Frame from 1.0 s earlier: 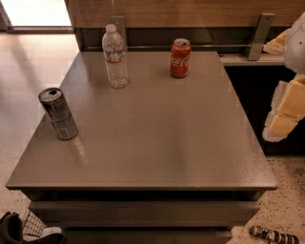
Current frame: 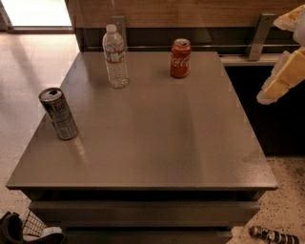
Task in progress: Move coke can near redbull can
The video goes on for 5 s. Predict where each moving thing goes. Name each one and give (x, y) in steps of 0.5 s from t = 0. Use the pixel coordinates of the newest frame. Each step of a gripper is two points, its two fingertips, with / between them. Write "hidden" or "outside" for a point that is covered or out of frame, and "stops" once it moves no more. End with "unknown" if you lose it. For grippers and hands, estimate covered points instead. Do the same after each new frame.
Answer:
robot gripper: (262, 99)/(276, 22) (237, 84)/(264, 23) (217, 66)/(252, 19) (203, 54)/(243, 16) (191, 55)/(230, 20) (177, 54)/(214, 26) (168, 56)/(203, 33) (164, 61)/(196, 42) (164, 62)/(192, 46) (165, 61)/(185, 47) (166, 59)/(179, 48)

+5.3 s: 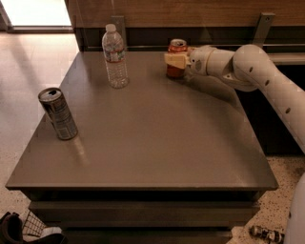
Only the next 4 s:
red coke can: (177, 59) (179, 49) (174, 50) (162, 59) (141, 75) (121, 91) (107, 105) (105, 112) (104, 114)
robot gripper: (166, 58)/(174, 49) (167, 49)/(176, 39) (161, 51)/(172, 38) (147, 61)/(160, 46) (126, 78)/(139, 61) (105, 94)/(119, 77) (91, 110)/(105, 91) (90, 117)/(103, 97) (89, 120)/(102, 100)

